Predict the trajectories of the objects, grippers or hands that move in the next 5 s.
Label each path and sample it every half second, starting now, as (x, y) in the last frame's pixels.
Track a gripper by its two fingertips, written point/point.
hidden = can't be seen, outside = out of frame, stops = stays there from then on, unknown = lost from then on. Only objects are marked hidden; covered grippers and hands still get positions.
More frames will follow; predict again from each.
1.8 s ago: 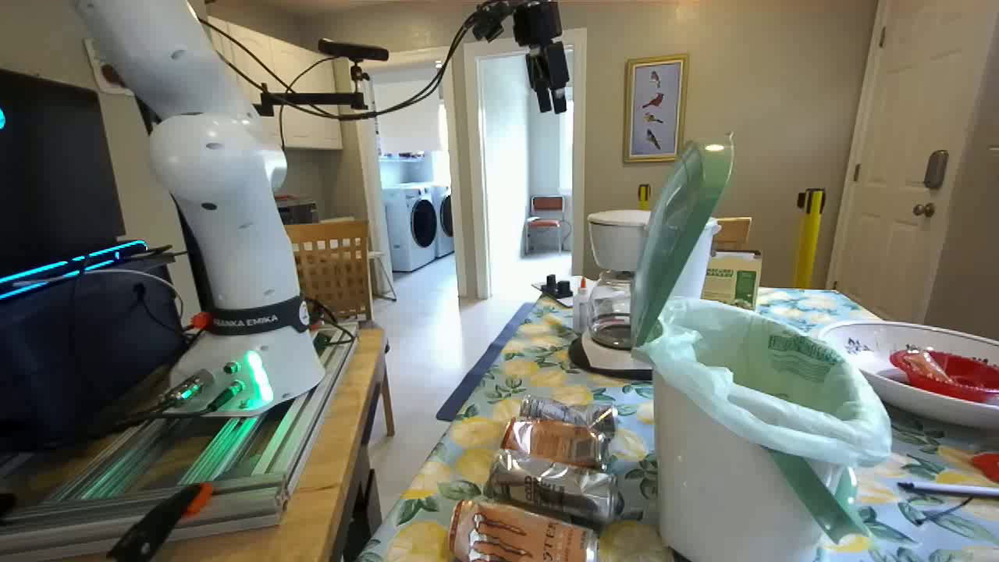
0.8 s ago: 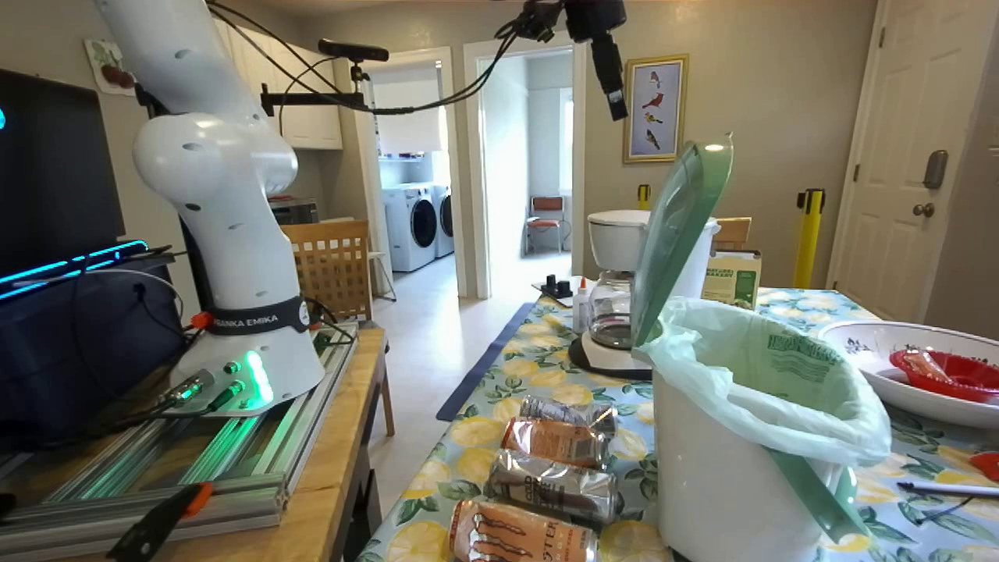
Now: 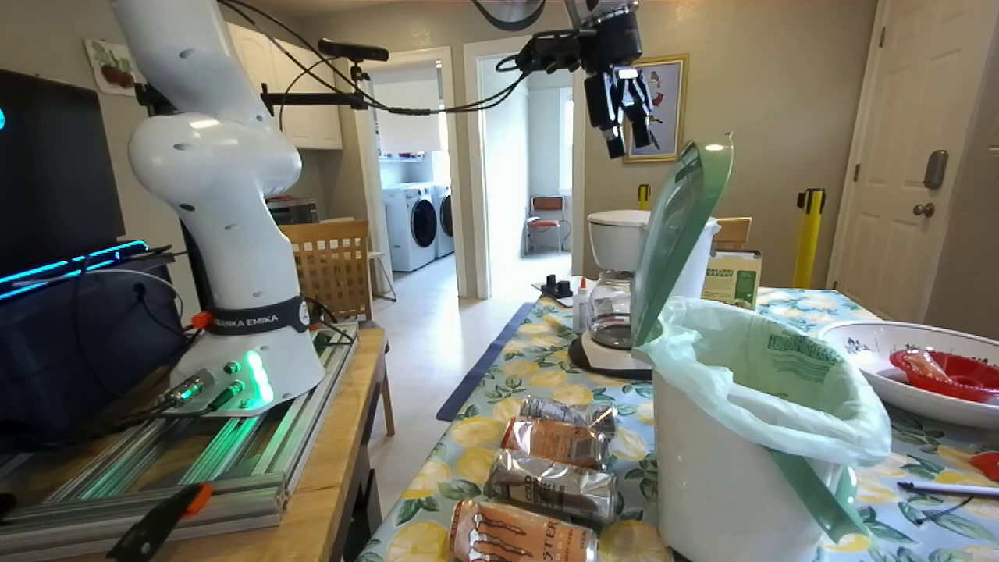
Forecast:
gripper: (621, 156)/(645, 146) (619, 157)/(643, 147) (601, 173)/(626, 167) (613, 192)/(631, 183) (614, 193)/(631, 183) (614, 193)/(632, 183) (613, 194)/(631, 184) (571, 224)/(589, 213) (528, 260)/(550, 249) (542, 275)/(559, 262) (550, 296)/(565, 276)

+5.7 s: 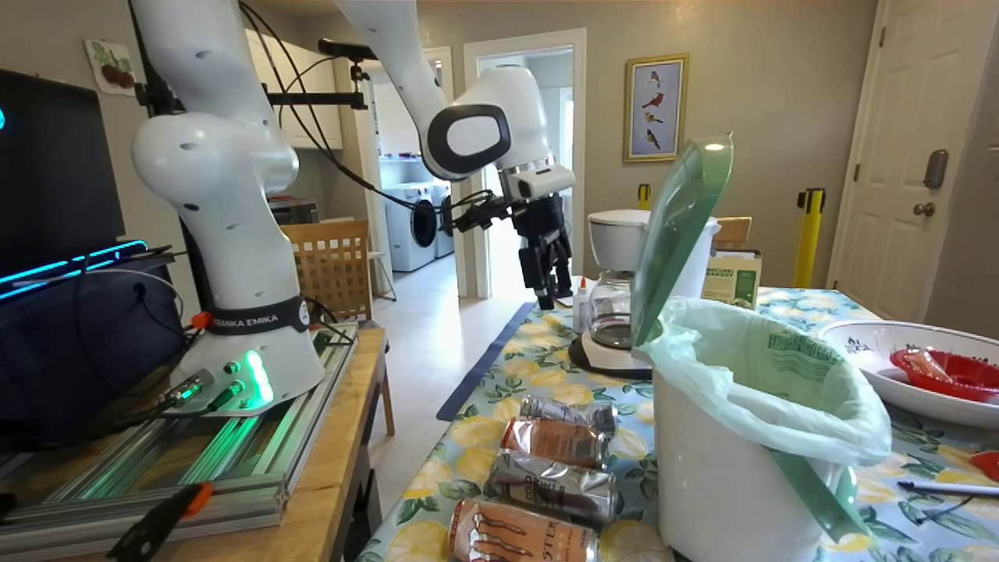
gripper: (549, 308)/(565, 288) (548, 332)/(561, 313) (553, 362)/(564, 342) (554, 376)/(562, 359) (543, 380)/(551, 366) (536, 384)/(545, 369) (515, 395)/(528, 380) (518, 398)/(532, 383) (520, 402)/(535, 386) (521, 407)/(536, 391) (527, 408)/(539, 392)

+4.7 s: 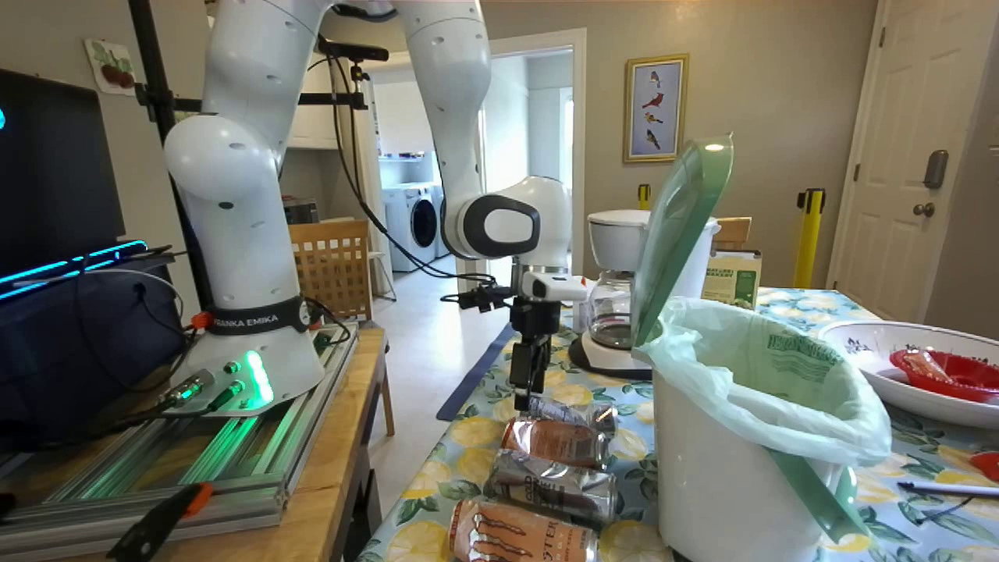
gripper: (523, 408)/(537, 392) (528, 410)/(540, 394) (530, 410)/(542, 394) (529, 409)/(540, 394) (528, 411)/(537, 399) (533, 409)/(539, 401) (539, 405)/(545, 397) (543, 401)/(548, 394) (540, 397)/(549, 384) (536, 404)/(545, 390) (535, 414)/(540, 404)

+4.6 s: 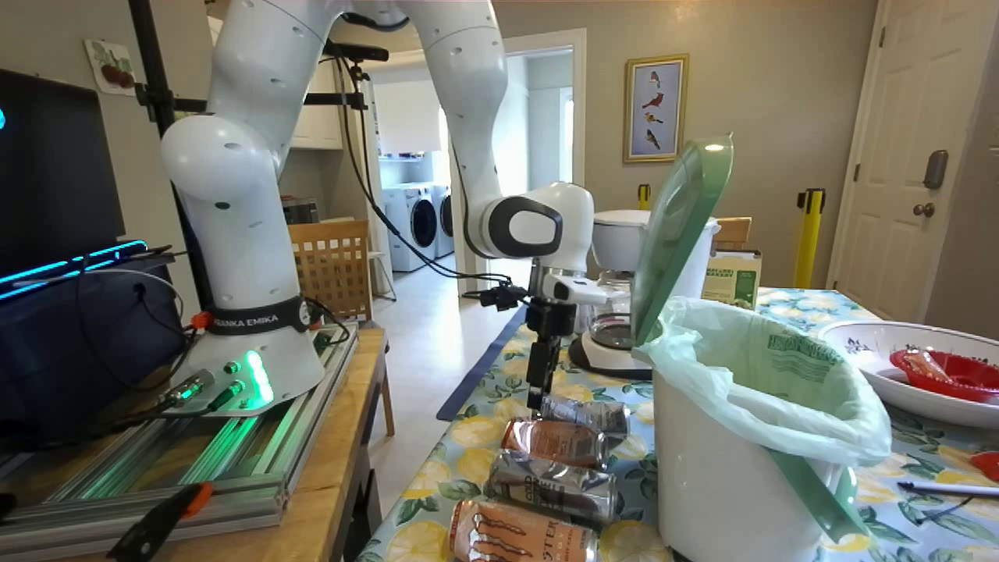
crushed silver can: (581, 415) (584, 417) (589, 411) (592, 403) (592, 403) (592, 403) (592, 403) (592, 403) (595, 405) (596, 405) (595, 394)
gripper: (535, 406)/(544, 392) (536, 414)/(541, 404) (542, 404)/(546, 396) (554, 366)/(554, 366) (550, 363)/(550, 359) (562, 381)/(559, 368) (567, 390)/(560, 371) (563, 399)/(553, 380) (565, 411)/(555, 395) (571, 408)/(563, 396) (568, 395)/(562, 382)

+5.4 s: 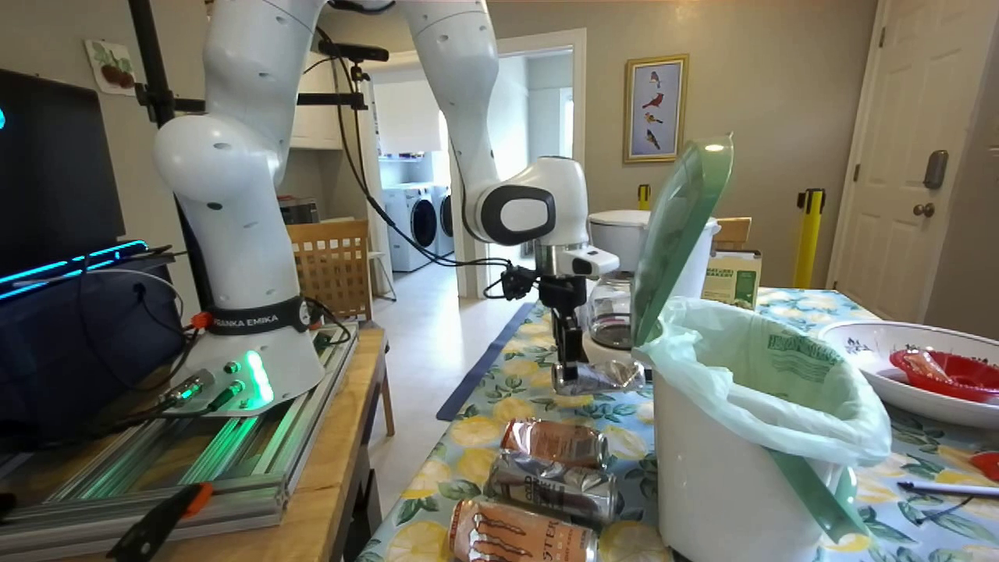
crushed silver can: (598, 376) (593, 345) (589, 320) (584, 296) (587, 267) (600, 231) (615, 193) (631, 155) (647, 117) (667, 90) (688, 65)
gripper: (571, 377)/(565, 366) (566, 345)/(561, 337) (558, 318)/(554, 312) (550, 291)/(548, 289) (553, 260)/(551, 263) (565, 227)/(563, 232) (582, 194)/(580, 200) (597, 157)/(595, 165) (607, 124)/(607, 134) (624, 93)/(626, 103) (637, 80)/(641, 89)

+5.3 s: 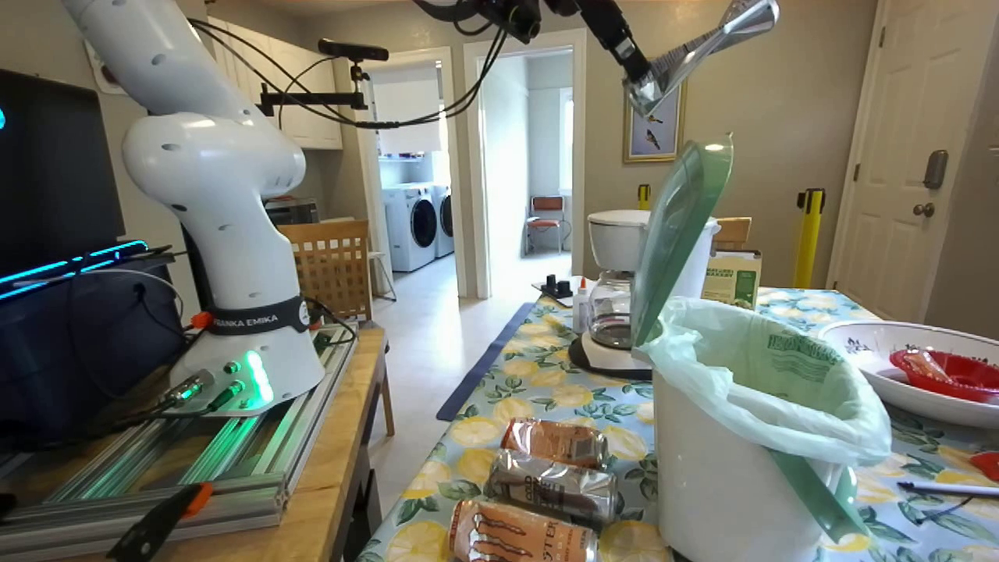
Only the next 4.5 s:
crushed silver can: (699, 52) (715, 42) (716, 42) (724, 34) (744, 20) (783, 27) (819, 29) (849, 40) (862, 56) (862, 66)
gripper: (645, 73)/(649, 81) (654, 67)/(661, 73) (655, 67)/(662, 72) (661, 55)/(669, 62) (688, 44)/(696, 52) (727, 47)/(732, 53) (753, 53)/(758, 59) (771, 69)/(776, 73) (779, 85)/(783, 88) (778, 93)/(781, 95)

